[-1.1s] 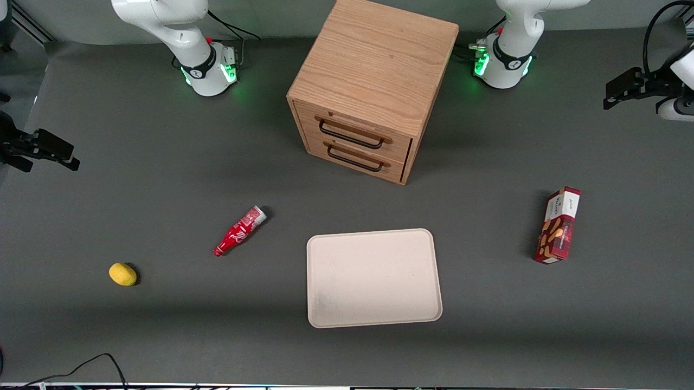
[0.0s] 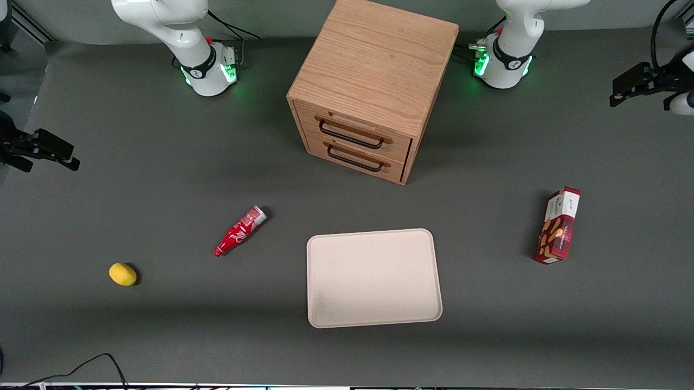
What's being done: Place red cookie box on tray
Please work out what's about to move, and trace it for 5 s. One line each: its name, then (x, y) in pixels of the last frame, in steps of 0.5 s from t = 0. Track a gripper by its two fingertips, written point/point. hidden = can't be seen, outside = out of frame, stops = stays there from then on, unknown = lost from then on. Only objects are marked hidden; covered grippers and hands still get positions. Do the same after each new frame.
red cookie box: (557, 225) (557, 225) (557, 225) (557, 225) (557, 225) (562, 225) (570, 223) (570, 200) (532, 199) (465, 236) (437, 265)
gripper: (612, 104)/(662, 106) (657, 120)/outside (609, 186)/(647, 202) (568, 213)/(599, 227) (547, 221)/(574, 233) (551, 226)/(559, 229) (562, 224)/(571, 227) (591, 198)/(602, 200) (512, 193)/(523, 193) (453, 243)/(462, 242) (431, 269)/(439, 268)

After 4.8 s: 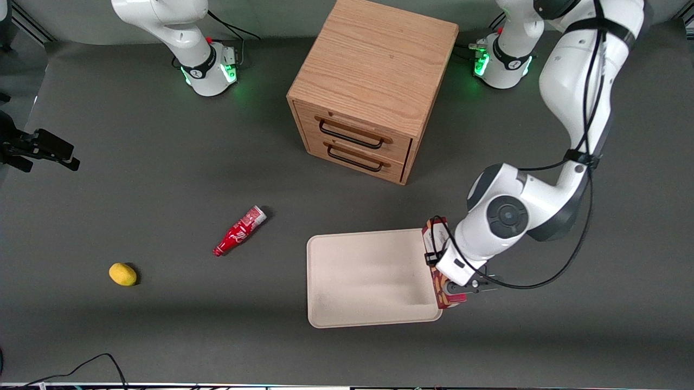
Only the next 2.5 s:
red cookie box: (444, 262) (430, 268) (427, 272) stops
gripper: (437, 265)/(446, 264) (424, 269)/(432, 268) (420, 274)/(428, 273) (414, 275)/(443, 272) (440, 247)/(477, 241) (553, 184)/(600, 181)

